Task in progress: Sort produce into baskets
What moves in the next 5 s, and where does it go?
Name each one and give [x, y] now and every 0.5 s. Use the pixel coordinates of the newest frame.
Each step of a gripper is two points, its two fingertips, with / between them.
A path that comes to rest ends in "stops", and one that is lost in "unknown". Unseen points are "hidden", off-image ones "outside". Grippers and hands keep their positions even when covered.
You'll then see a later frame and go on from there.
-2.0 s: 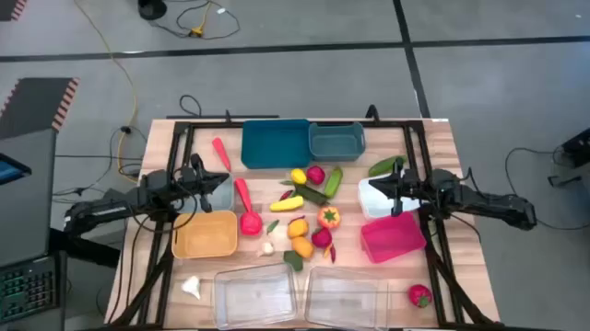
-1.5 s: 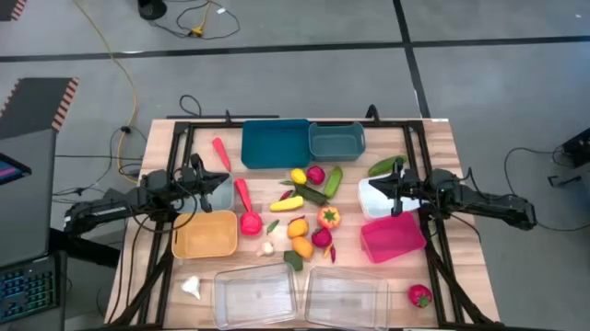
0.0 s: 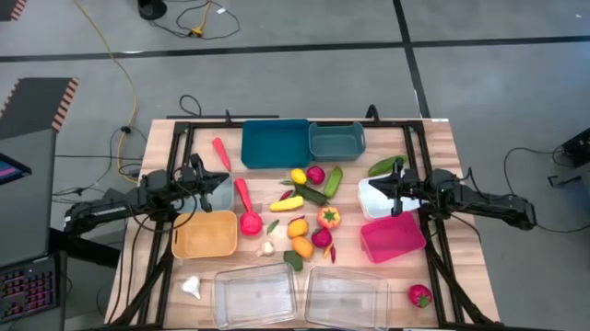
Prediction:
robot's left gripper: [230, 176]/[230, 176] [229, 174]/[229, 174] [223, 161]/[228, 171] [220, 156]/[225, 167] [207, 131]/[217, 136] [214, 119]/[232, 122] [219, 130]/[236, 128] [212, 143]/[230, 141] [207, 148]/[225, 147] [210, 148]/[226, 150] [208, 145]/[221, 150]

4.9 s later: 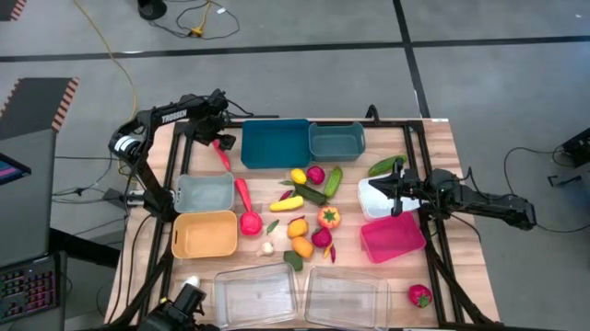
red carrot: [221, 153] [221, 153] [221, 153] [221, 153] [220, 153] [221, 153] [212, 150] [206, 168] [197, 185] [192, 194] [203, 199]
robot's left gripper: [209, 146]/[222, 151] [211, 147]/[222, 149] [212, 142]/[223, 144] [213, 144]/[224, 145] [216, 144]/[224, 145] [218, 144]/[223, 145] [213, 139]/[218, 141] [210, 155]/[216, 159] [199, 182]/[203, 187] [199, 183]/[204, 189] [199, 181]/[208, 191]

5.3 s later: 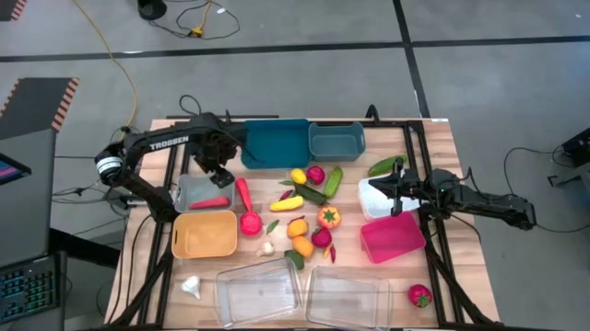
yellow corn cob: [287, 204] [287, 204] [287, 204] [287, 204] [287, 204] [287, 204] [287, 204] [287, 204] [293, 199] [308, 176] [327, 143]
robot's left gripper: [208, 173]/[216, 183] [241, 160]/[248, 168] [249, 167]/[255, 176] [257, 175]/[262, 185] [277, 180]/[281, 193] [277, 194]/[281, 206] [276, 200]/[279, 212] [277, 203]/[278, 208] [283, 200]/[285, 206] [294, 175]/[295, 182] [321, 139]/[324, 145]

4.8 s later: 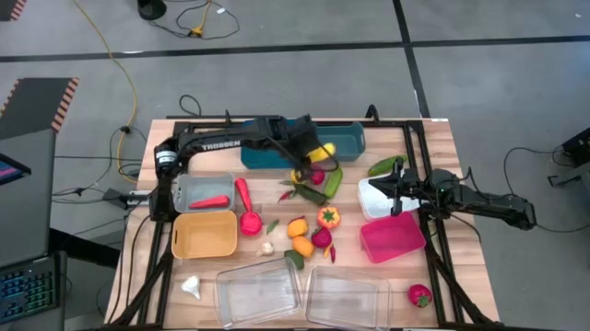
yellow corn cob: [319, 154] [339, 126] [339, 141] [340, 143] [342, 139] stops
robot's left gripper: [308, 156]/[310, 162] [331, 130]/[334, 136] [328, 135]/[332, 143] [324, 134]/[330, 145] [303, 130]/[309, 142] [279, 152]/[284, 164] [281, 154]/[285, 168] [274, 161]/[278, 177] [250, 173]/[253, 189] [247, 181]/[244, 196] [253, 179]/[246, 193]

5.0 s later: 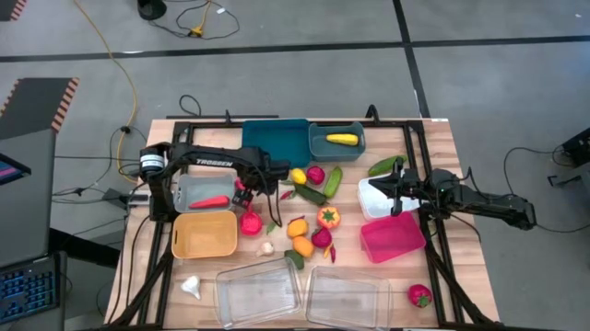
red carrot: [243, 194] [243, 194] [244, 193] [245, 192] [246, 190] [248, 184] [248, 182] [236, 185] [216, 190] [202, 195] [204, 199]
robot's left gripper: [253, 179]/[246, 193] [244, 186]/[237, 199] [244, 183]/[238, 196] [246, 178]/[239, 191] [245, 182]/[240, 190] [249, 181]/[246, 186] [249, 177]/[246, 183] [227, 179]/[227, 186] [203, 190]/[204, 196] [202, 192]/[205, 205] [213, 194]/[217, 211]

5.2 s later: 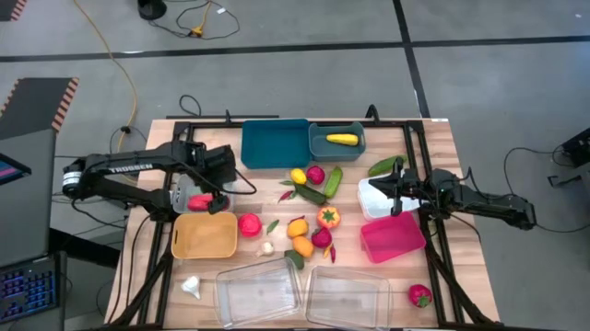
red tomato: [250, 224] [250, 224] [250, 224] [250, 225] [250, 225] hidden hidden hidden [272, 193] [277, 141] [277, 127]
robot's left gripper: [224, 191]/[228, 207] [245, 186]/[249, 203] [258, 196]/[260, 217] [260, 201]/[260, 225] [258, 211]/[257, 236] [252, 217]/[249, 241] [252, 215]/[249, 237] [256, 216]/[254, 234] [277, 183]/[277, 202] [275, 130]/[281, 147] [272, 119]/[279, 135]

